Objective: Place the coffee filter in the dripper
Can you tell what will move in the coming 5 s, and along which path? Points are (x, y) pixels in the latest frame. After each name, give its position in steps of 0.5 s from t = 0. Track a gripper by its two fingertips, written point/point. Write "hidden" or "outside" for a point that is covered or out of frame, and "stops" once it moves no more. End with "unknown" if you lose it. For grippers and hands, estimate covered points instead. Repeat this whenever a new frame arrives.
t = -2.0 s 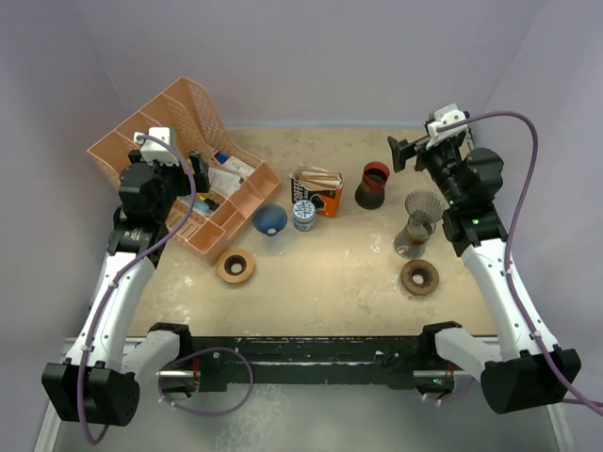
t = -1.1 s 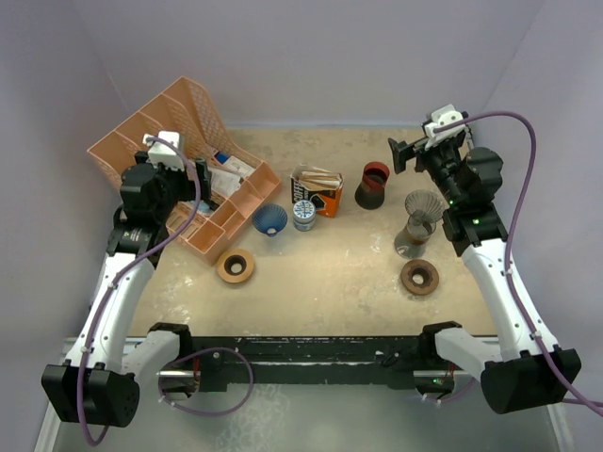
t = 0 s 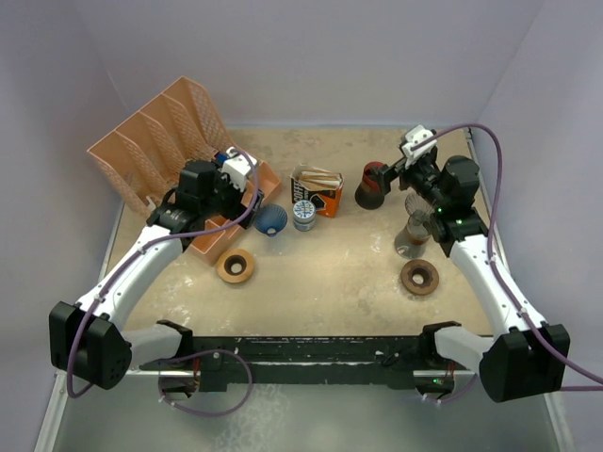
red-rimmed dark carafe: (372, 186) (372, 186) (372, 186) (372, 186) (372, 186) (374, 197) (340, 230) (307, 266) (302, 274) stops
robot's left gripper: (233, 189)/(260, 209) (232, 187)/(260, 207) (232, 187)/(259, 207) (231, 186)/(258, 206) (228, 186)/(256, 206) (223, 187)/(250, 208) (219, 185)/(247, 204) (205, 183)/(236, 198) (207, 188)/(236, 205) (207, 199)/(234, 219) (213, 219)/(234, 244)
robot's right gripper: (371, 165)/(402, 142) (379, 154)/(410, 137) (384, 156)/(406, 146) (381, 169)/(393, 162) (383, 168)/(386, 166) (382, 176)/(382, 176) (334, 216)/(334, 215) (301, 247)/(301, 247) (296, 254)/(296, 251) (294, 255)/(295, 228) (322, 218)/(333, 190)

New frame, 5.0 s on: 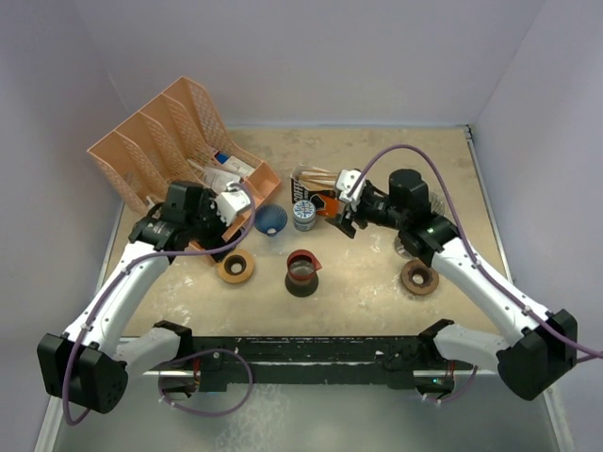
robot's left gripper: (214, 222)/(234, 248) (229, 254)/(231, 285) (236, 264)/(231, 290) (236, 272)/(232, 287) (234, 272)/(232, 283) (255, 243)/(254, 255) (297, 265)/(293, 277) (304, 267)/(300, 278) (302, 267)/(298, 278) (302, 268)/(298, 280) (303, 265)/(297, 282)
robot's right gripper: (326, 217)/(337, 190) (350, 202)/(367, 178) (352, 200)/(369, 177) (352, 201)/(368, 178) (355, 203)/(372, 181) (367, 198)/(385, 177) (374, 195)/(393, 174) stops

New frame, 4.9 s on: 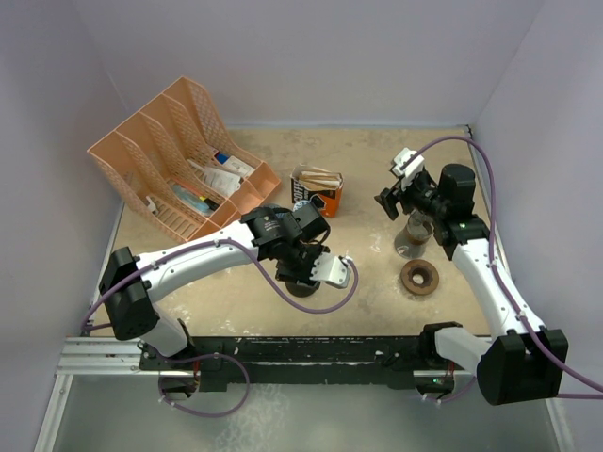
blue ribbed dripper: (269, 219) hidden hidden (269, 219) (269, 219) (270, 220) (271, 218) (273, 213) (291, 233) (299, 247) (300, 251)
robot's left gripper: (302, 266)/(297, 282) (304, 255)/(297, 281) (272, 200)/(281, 227) (246, 204)/(260, 218) (255, 207)/(262, 213) (261, 211)/(264, 213) (256, 211)/(257, 212) (264, 199)/(264, 200) (287, 223)/(287, 224) (294, 235)/(295, 235) (296, 240)/(296, 241)
robot's right gripper: (376, 196)/(396, 174) (376, 198)/(401, 173) (376, 198)/(402, 173) (377, 196)/(403, 170) (376, 196)/(402, 171) (375, 197)/(400, 172) (368, 202)/(389, 173) (354, 201)/(366, 165) (344, 229)/(346, 194) (333, 251)/(330, 222) (315, 270)/(308, 247)

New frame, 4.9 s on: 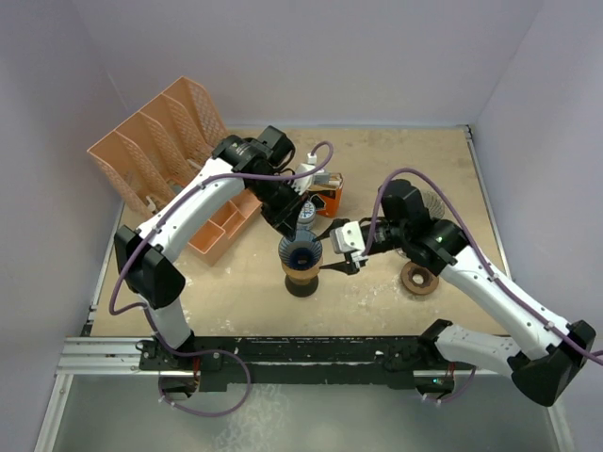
robot's left gripper: (295, 239)/(296, 240) (297, 240)/(298, 241) (297, 242)/(298, 243) (299, 242)/(299, 243) (299, 244)/(300, 245) (300, 245)/(300, 246) (299, 245)/(300, 246) (300, 238)/(302, 244) (299, 210)/(304, 224) (263, 174)/(277, 191) (244, 170)/(268, 188)
robot's right gripper: (319, 266)/(312, 241) (312, 275)/(306, 256) (309, 271)/(307, 261) (308, 271)/(306, 265) (305, 272)/(304, 268) (304, 272)/(303, 269) (304, 273)/(303, 268) (312, 270)/(307, 250) (319, 254)/(317, 225) (348, 213)/(359, 186) (341, 186)/(349, 174)

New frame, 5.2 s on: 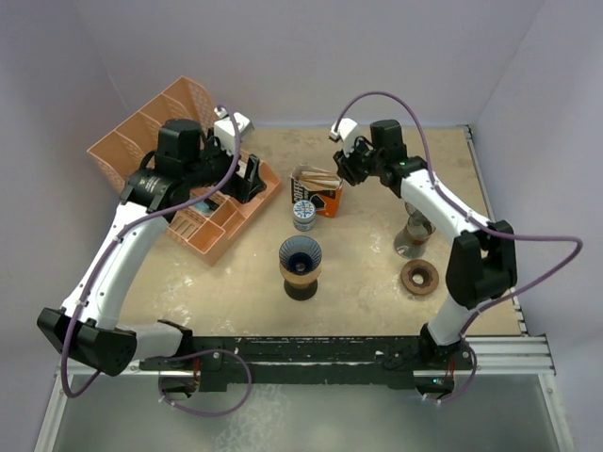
robot's right gripper: (337, 173)/(344, 165) (330, 167)/(334, 162) (330, 172)/(334, 166) (328, 165)/(332, 159) (323, 169)/(327, 164) (324, 173)/(328, 169) (327, 172)/(327, 171) (327, 170)/(327, 169) (328, 165)/(329, 163) (326, 161)/(332, 154) (330, 167)/(337, 158)

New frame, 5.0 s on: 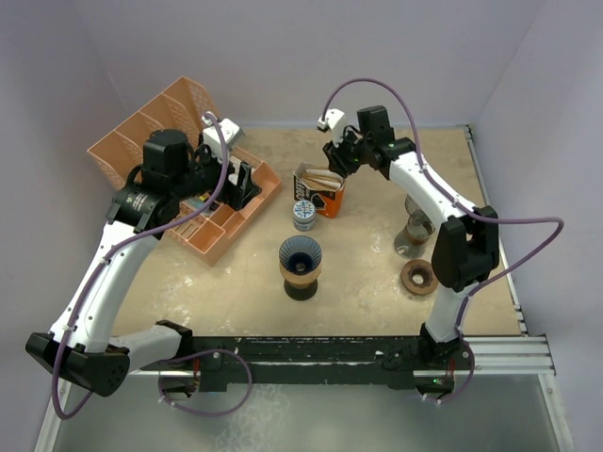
brown paper coffee filter: (322, 177) (322, 177) (322, 177) (323, 175) (325, 168) (327, 156) (322, 165) (309, 186) (309, 189) (303, 188) (282, 197)
robot's left gripper: (236, 169)/(261, 188) (236, 169)/(261, 188) (236, 169)/(261, 188) (236, 169)/(260, 188) (236, 169)/(260, 189) (248, 160)/(269, 182) (271, 144)/(283, 175) (297, 162)/(301, 189) (300, 177)/(301, 185) (296, 180)/(296, 182) (273, 194)/(273, 196)
robot's right gripper: (330, 168)/(337, 159) (335, 167)/(338, 163) (335, 167)/(336, 165) (335, 164)/(335, 164) (335, 160)/(335, 160) (340, 142)/(341, 142) (338, 150)/(338, 150) (319, 165)/(319, 165) (320, 172)/(320, 171) (320, 175)/(321, 165) (316, 191)/(316, 163)

